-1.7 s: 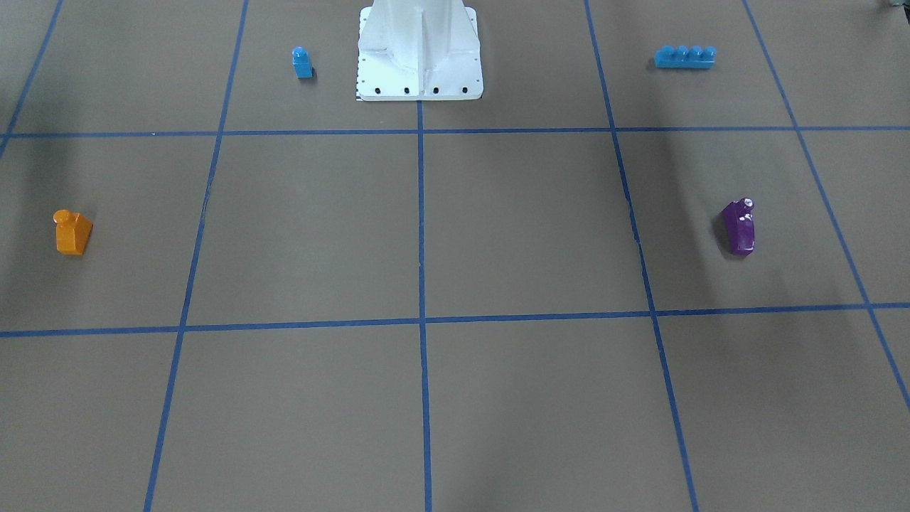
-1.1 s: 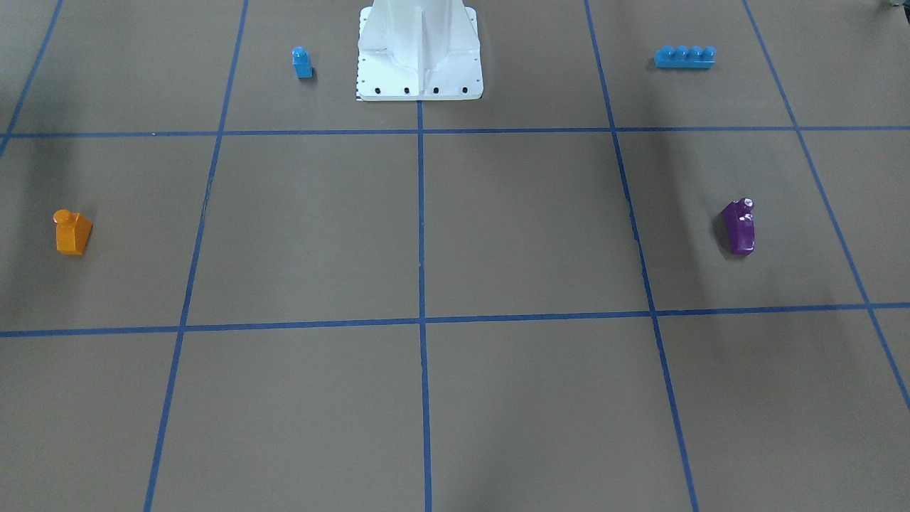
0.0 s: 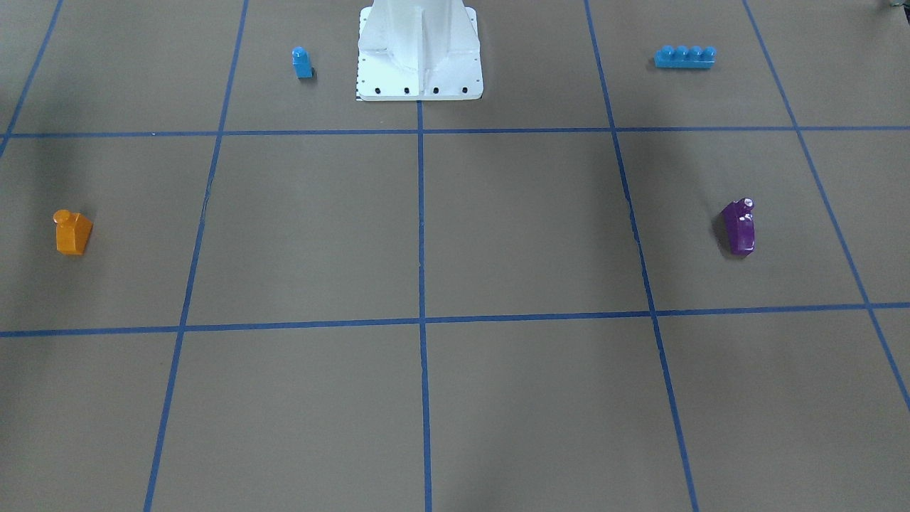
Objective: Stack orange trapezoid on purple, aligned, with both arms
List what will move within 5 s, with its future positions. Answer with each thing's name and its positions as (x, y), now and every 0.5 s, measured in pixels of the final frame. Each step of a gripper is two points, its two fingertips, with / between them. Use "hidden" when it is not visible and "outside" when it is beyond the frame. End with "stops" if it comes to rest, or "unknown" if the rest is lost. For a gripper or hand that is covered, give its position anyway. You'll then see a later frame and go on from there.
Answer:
purple trapezoid block: (739, 228) (739, 228) (739, 228) (739, 228) (739, 228) (731, 223) (720, 217) (673, 213) (577, 213) (481, 212) (434, 209)
robot's left gripper: outside outside outside/(872, 195) (817, 214)/(771, 207) (770, 216)/(728, 212) (751, 217)/(733, 215) (746, 213)/(729, 211) (698, 199)/(679, 199) (566, 197)/(547, 196) (470, 203)/(451, 202) (444, 199)/(426, 199)

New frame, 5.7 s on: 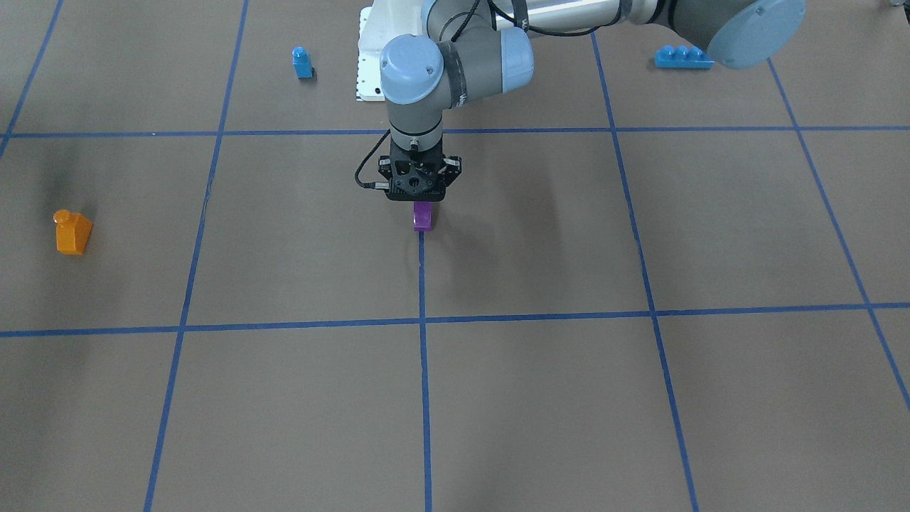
robot's left gripper: (433, 194)/(415, 194) (429, 194)/(411, 194) (430, 196)/(413, 196) (431, 196)/(413, 196) (432, 196)/(412, 196) (439, 195)/(405, 194) (459, 191)/(409, 189) (581, 167)/(526, 159) (714, 179)/(653, 164) (747, 182)/(684, 165) (749, 182)/(686, 165)
robot's right gripper: outside outside outside outside outside outside outside (23, 222)/outside (62, 223)/(5, 231) (83, 224)/(31, 228) (96, 223)/(56, 227)

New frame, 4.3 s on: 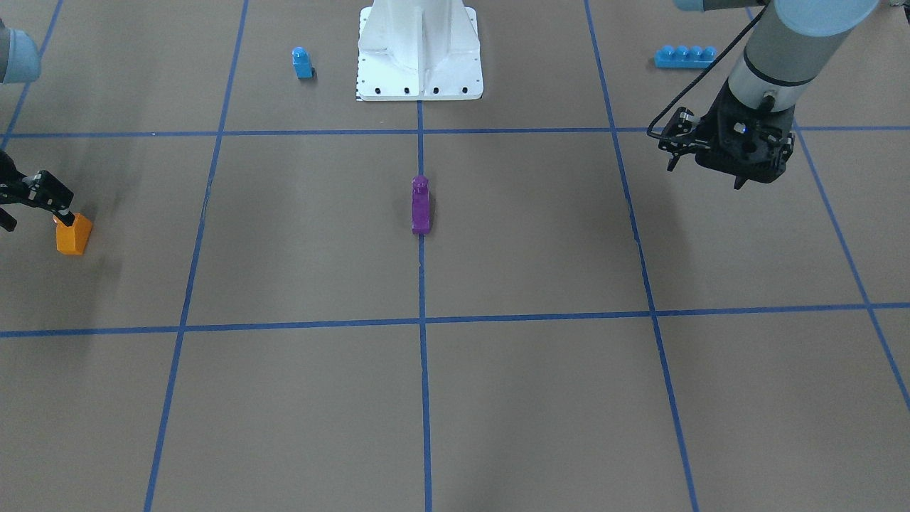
orange trapezoid block: (73, 233) (73, 233) (82, 235) (113, 242) (145, 248) (230, 230) (337, 202) (402, 186) (412, 185) stops
robot's left gripper: (743, 182)/(680, 165) (748, 182)/(686, 165) (749, 182)/(686, 166) (749, 182)/(686, 166) (774, 178)/(710, 164) (855, 175)/(787, 161) outside/(854, 153) stops
robot's right gripper: (74, 224)/(20, 229) (93, 222)/(43, 227) (93, 225)/(72, 228) (107, 231)/(89, 234) (151, 244)/(131, 247) (263, 220)/(242, 222) (385, 182)/(366, 183) (412, 175)/(394, 176) (421, 174)/(403, 175) (429, 180)/(411, 181) (429, 180)/(411, 180)

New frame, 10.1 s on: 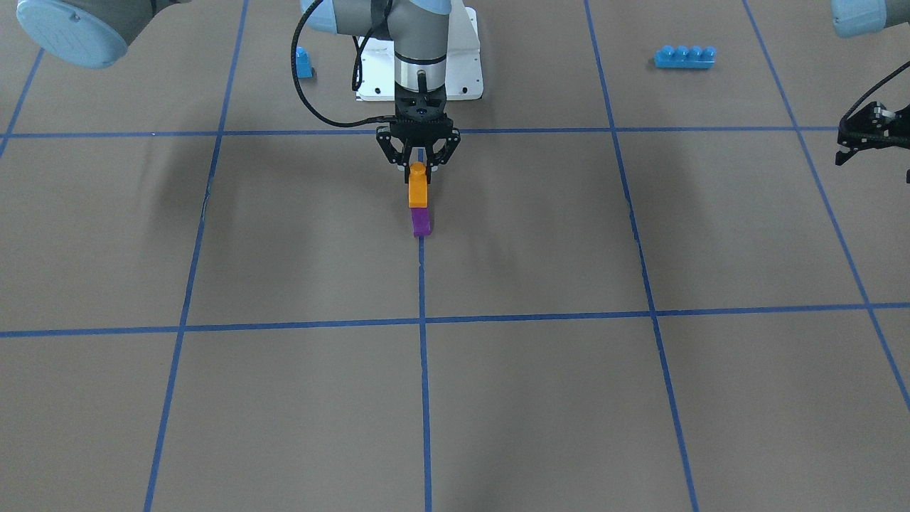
robot's left gripper: outside/(852, 156) outside/(852, 157) outside/(851, 157) outside/(851, 157) outside/(849, 158) outside/(846, 157) outside/(846, 156) outside/(861, 159) outside outside outside
robot's right gripper: (428, 182)/(410, 182) (427, 183)/(409, 183) (424, 185)/(406, 185) (424, 185)/(406, 185) (423, 185)/(405, 185) (438, 182)/(392, 182) (433, 183)/(381, 185) (317, 219)/(255, 226) (56, 240)/outside outside outside

